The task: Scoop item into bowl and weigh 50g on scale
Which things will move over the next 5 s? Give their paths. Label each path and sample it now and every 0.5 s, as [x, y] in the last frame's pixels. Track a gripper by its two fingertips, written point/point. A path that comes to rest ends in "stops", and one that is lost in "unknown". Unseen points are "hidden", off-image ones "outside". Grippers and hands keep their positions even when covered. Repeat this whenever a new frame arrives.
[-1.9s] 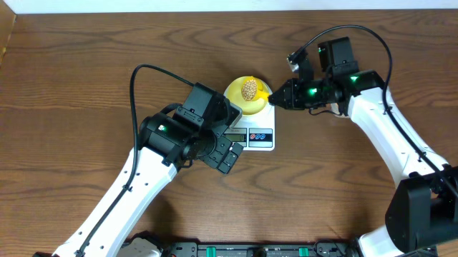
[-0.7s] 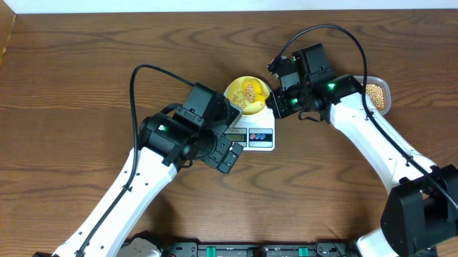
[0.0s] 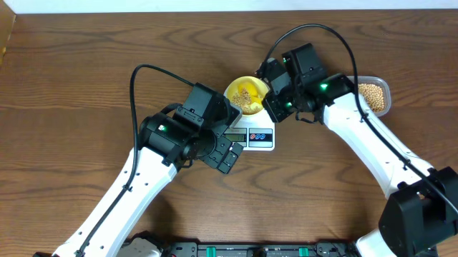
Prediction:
yellow measuring scoop: [253, 93] [253, 90] [253, 85] [252, 82] [251, 79] [270, 71] [320, 63] hidden hidden hidden hidden
robot's right gripper: [264, 104]/[264, 104] [266, 102]/[266, 102] [266, 99]/[266, 99] [265, 94]/[265, 94] [265, 95]/[265, 95] [287, 85]/[287, 85] [332, 81]/[332, 81] [358, 87]/[358, 87] [367, 94]/[367, 94] [368, 106]/[368, 106] [366, 106]/[366, 106]

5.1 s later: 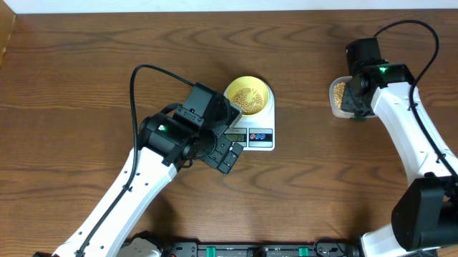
robot's right gripper: [366, 105]/[366, 105] [361, 108]/[361, 108] [354, 109]/[354, 109] [356, 110]/[356, 110] [352, 113]/[352, 113] [355, 112]/[355, 112] [353, 111]/[353, 111] [355, 111]/[355, 111] [356, 111]/[356, 111] [364, 110]/[364, 110] [369, 112]/[369, 112]

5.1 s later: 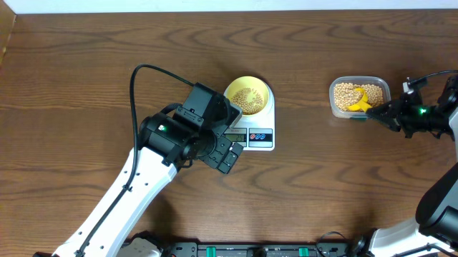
yellow measuring scoop: [359, 100] [359, 96] [359, 89] [343, 80] [319, 76] [291, 76] [263, 76] [254, 87] [254, 93] stops
robot's right gripper: [368, 112]/[368, 112] [371, 109]/[371, 109] [372, 104]/[372, 104] [363, 95]/[363, 95] [330, 90]/[330, 90] [294, 84]/[294, 84] [277, 89]/[277, 89] [272, 99]/[272, 99] [269, 105]/[269, 105] [272, 106]/[272, 106] [269, 104]/[269, 104]

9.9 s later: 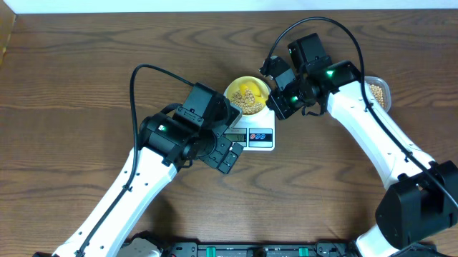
yellow measuring scoop: [253, 93] [253, 93] [251, 91] [256, 85] [293, 60] [330, 50] [346, 50] [349, 59] [354, 70] [361, 79] [369, 88]
robot's right gripper: [269, 104]/[269, 104] [269, 104]/[269, 104] [268, 102]/[268, 102] [274, 95]/[274, 95] [310, 71]/[310, 71] [353, 65]/[353, 65] [362, 70]/[362, 70] [362, 72]/[362, 72] [375, 94]/[375, 94] [389, 103]/[389, 103] [380, 99]/[380, 99]

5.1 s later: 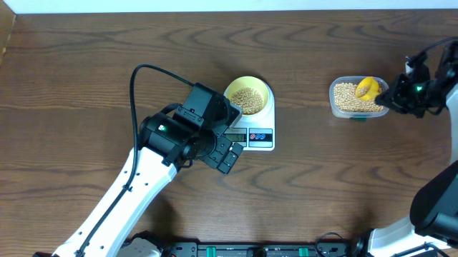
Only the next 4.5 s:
yellow measuring scoop: [370, 90] [372, 86] [372, 96] hidden hidden hidden hidden [306, 47] [279, 53] [269, 76]
robot's right gripper: [377, 100]/[377, 100] [378, 95]/[378, 95] [377, 104]/[377, 104] [377, 104]/[377, 104] [373, 99]/[373, 99] [374, 97]/[374, 97] [357, 87]/[357, 87] [315, 61]/[315, 61] [290, 68]/[290, 68] [276, 93]/[276, 93]

